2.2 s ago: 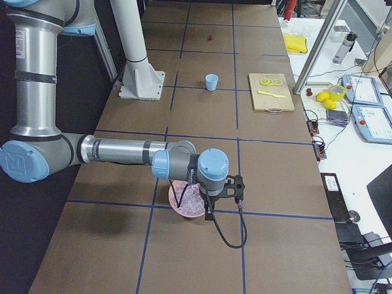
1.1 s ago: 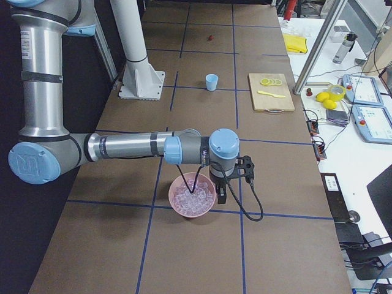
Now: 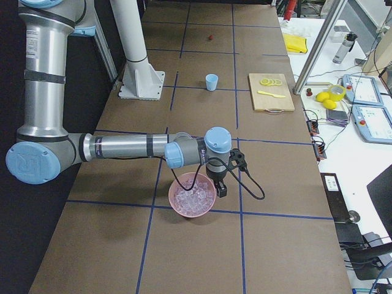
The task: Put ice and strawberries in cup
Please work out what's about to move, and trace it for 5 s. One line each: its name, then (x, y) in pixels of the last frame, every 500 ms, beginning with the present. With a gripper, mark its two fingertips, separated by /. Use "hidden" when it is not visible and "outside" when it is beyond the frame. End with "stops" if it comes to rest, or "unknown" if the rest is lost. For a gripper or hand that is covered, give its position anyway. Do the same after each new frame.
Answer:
clear ice cube: (207, 198) (207, 198) (207, 198) (207, 198) (207, 198) (207, 198) (207, 198) (207, 198) (208, 196) (217, 175) (228, 149)
robot's right gripper: (212, 176)/(220, 194) (207, 180)/(214, 195) (203, 185)/(209, 198) (201, 185)/(207, 197) (200, 187)/(206, 198) (199, 189)/(205, 200) (198, 190)/(204, 200) (198, 191)/(203, 201) (200, 192)/(203, 197) (204, 180)/(206, 184) (220, 149)/(222, 153)

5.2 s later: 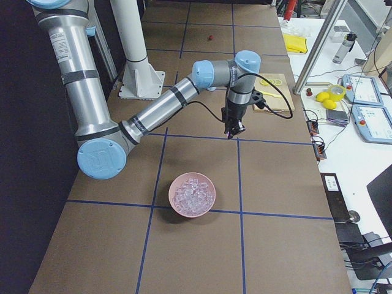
clear ice cube: (233, 136) (228, 116) (222, 96) (217, 76) (215, 74) (214, 74) (214, 74) hidden hidden hidden hidden
robot's right gripper: (227, 133)/(230, 137) (232, 103)/(234, 107) (226, 83)/(227, 86) (215, 73)/(216, 76) (213, 73)/(214, 75) (213, 71)/(214, 74) (212, 72)/(212, 74) (210, 70)/(211, 76) (217, 67)/(220, 76) (222, 79)/(226, 88) (220, 99)/(226, 111)

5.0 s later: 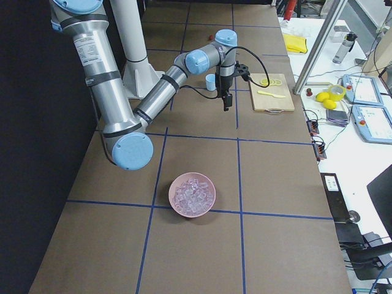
robot's right gripper: (220, 97)/(226, 109) (210, 123)/(218, 137) (197, 151)/(205, 167) (190, 166)/(197, 180) (187, 175)/(194, 186) (188, 179)/(194, 189) (188, 183)/(193, 193) (187, 185)/(192, 195) (186, 186)/(191, 195) (185, 186)/(190, 195) (184, 189)/(189, 198)

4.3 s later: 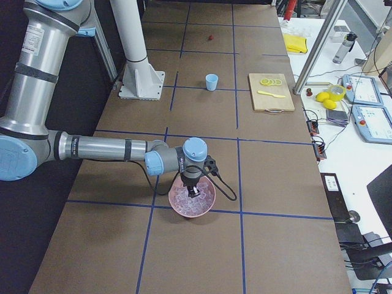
clear ice cube: (192, 199) (192, 199) (192, 199) (193, 198) (193, 197) (198, 179) (205, 155) (218, 121) (224, 90) (214, 73) (213, 73)
robot's right gripper: (186, 186)/(190, 195) (185, 188)/(189, 197) (185, 189)/(189, 198) (184, 189)/(189, 198) (186, 191)/(188, 195) (192, 177)/(194, 181) (204, 150)/(206, 154) (223, 116)/(225, 119) (220, 85)/(222, 88) (211, 70)/(212, 73) (208, 69)/(208, 71)

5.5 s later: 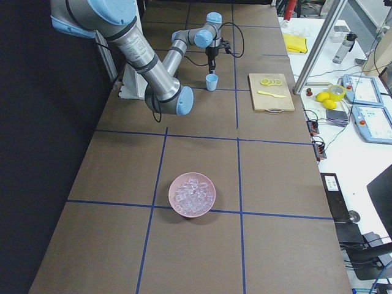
robot's right gripper: (210, 71)/(211, 73) (210, 73)/(210, 75) (209, 73)/(210, 76) (209, 71)/(210, 77) (212, 70)/(213, 77) (217, 75)/(220, 85) (218, 97)/(224, 108) (212, 124)/(220, 138) (198, 157)/(209, 172) (194, 181)/(204, 197) (192, 189)/(200, 203)

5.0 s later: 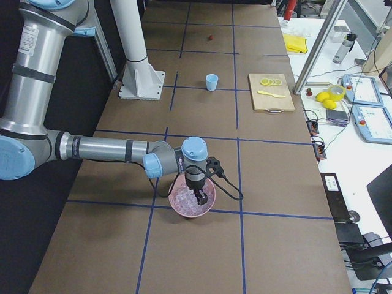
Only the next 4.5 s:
clear ice cube: (196, 208) (196, 208) (196, 208) (196, 208) (196, 208) (196, 207) (197, 200) (203, 180) (220, 139) (233, 105)
robot's right gripper: (192, 189)/(200, 203) (190, 190)/(197, 202) (188, 194)/(196, 205) (188, 197)/(194, 207) (187, 198)/(194, 209) (187, 199)/(193, 208) (190, 201)/(192, 205) (195, 180)/(198, 184) (218, 137)/(221, 140) (230, 97)/(232, 100)

